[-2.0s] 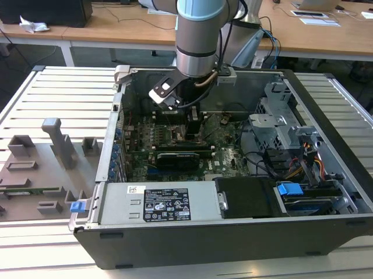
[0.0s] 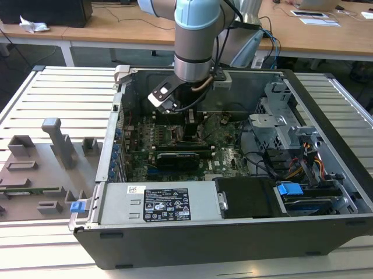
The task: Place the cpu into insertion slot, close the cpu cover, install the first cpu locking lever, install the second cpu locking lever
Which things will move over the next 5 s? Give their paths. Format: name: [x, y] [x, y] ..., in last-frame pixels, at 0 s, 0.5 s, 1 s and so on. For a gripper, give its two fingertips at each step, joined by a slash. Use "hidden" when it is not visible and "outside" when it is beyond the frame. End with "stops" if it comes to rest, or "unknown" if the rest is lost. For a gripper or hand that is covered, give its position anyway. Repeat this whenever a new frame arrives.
gripper: [187, 141]/[186, 129] [187, 141]/[185, 129] [187, 142]/[185, 130] [187, 142]/[186, 130] [187, 142]/[186, 130] [188, 140]/[186, 126] [188, 133]/[186, 124] [188, 118]/[188, 117] [189, 112]/[189, 111] stops

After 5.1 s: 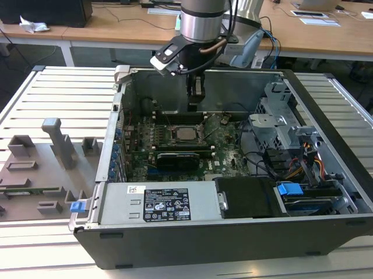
metal CPU cover: [209, 126] [209, 126] [209, 126] [209, 126] [209, 126] [209, 126] [207, 125] [205, 124] [202, 123] stops
metal CPU locking lever: [211, 133] [211, 133] [211, 133] [211, 133] [211, 133] [211, 133] [209, 132] [207, 131] [205, 130] stops
gripper: [193, 111]/[193, 111] [205, 111]/[205, 111] [217, 111]/[217, 111] [225, 114]/[225, 114] [225, 117]/[225, 117] [224, 121]/[224, 121] [219, 122]/[219, 122] [215, 122]/[215, 122] [212, 122]/[212, 122] [211, 122]/[211, 122] [209, 122]/[209, 122]

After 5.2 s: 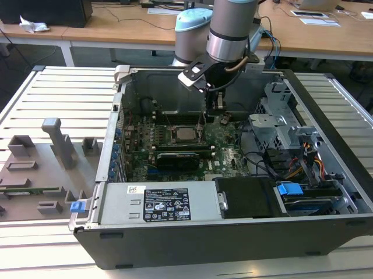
metal CPU cover: [200, 123] [197, 126] [194, 128] [191, 131] [188, 133] stops
metal CPU locking lever: [202, 130] [201, 130] [201, 130] [200, 130] [199, 130] [197, 130] [194, 131] [191, 133] [188, 135] [186, 138] [185, 139]
gripper: [209, 122]/[209, 122] [208, 122]/[208, 122] [207, 122]/[207, 122] [206, 122]/[205, 122] [203, 122]/[203, 122] [196, 123]/[196, 123] [191, 124]/[191, 124] [189, 127]/[189, 127] [181, 130]/[181, 130] [177, 133]/[177, 132] [175, 134]/[175, 133]

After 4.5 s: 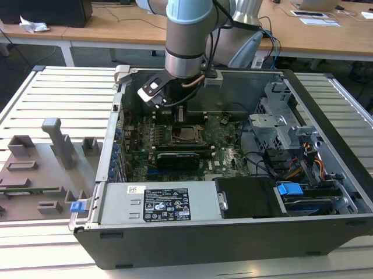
gripper: [177, 133]/[177, 132] [175, 134]/[175, 133] [175, 134]/[175, 134] [175, 132]/[175, 132] [176, 130]/[176, 130] [179, 134]/[179, 133] [188, 134]/[188, 134] [189, 127]/[189, 127] [190, 120]/[190, 120] stops

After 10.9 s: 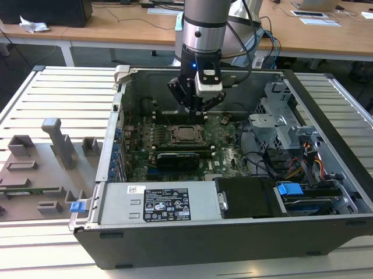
gripper: [193, 122]/[193, 122] [193, 122]/[193, 122] [194, 122]/[193, 122] [194, 122]/[194, 122] [194, 119]/[194, 119] [194, 119]/[194, 119] [193, 119]/[193, 119] [188, 119]/[188, 119] [183, 119]/[183, 119] [178, 119]/[178, 119] [174, 119]/[174, 119]

